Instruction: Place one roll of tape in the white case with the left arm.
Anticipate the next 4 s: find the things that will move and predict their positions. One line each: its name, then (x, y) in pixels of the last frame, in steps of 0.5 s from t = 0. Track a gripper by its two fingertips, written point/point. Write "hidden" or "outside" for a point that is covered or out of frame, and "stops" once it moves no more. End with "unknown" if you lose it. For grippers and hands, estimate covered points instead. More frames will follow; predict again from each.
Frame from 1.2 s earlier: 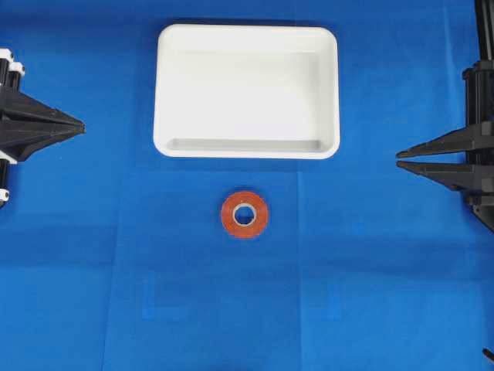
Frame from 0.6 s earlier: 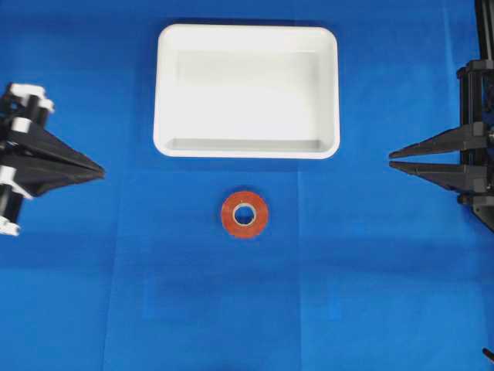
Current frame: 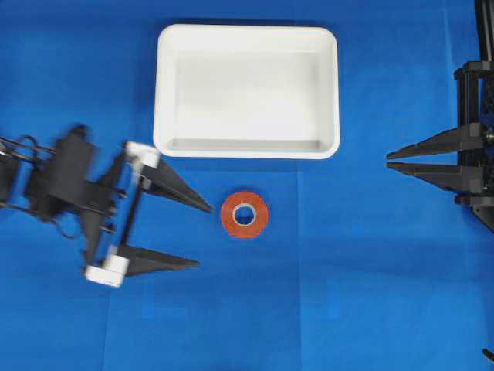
orange tape roll: (245, 214) (245, 214) (245, 214) (245, 214) (243, 166) (242, 123) (240, 108) (239, 99) (239, 99)
robot's left gripper: (211, 207)/(194, 270) (250, 227)/(242, 282) (246, 213)/(244, 261) (244, 225)/(243, 244) (246, 220)/(244, 238) (245, 117)/(246, 134) (245, 103)/(247, 118) (242, 80)/(248, 123) (212, 85)/(215, 139)
robot's right gripper: (402, 148)/(402, 148) (399, 150)/(399, 150) (397, 151)/(397, 151) (392, 153)/(392, 153) (392, 154)/(392, 154) (390, 155)/(390, 155) stops

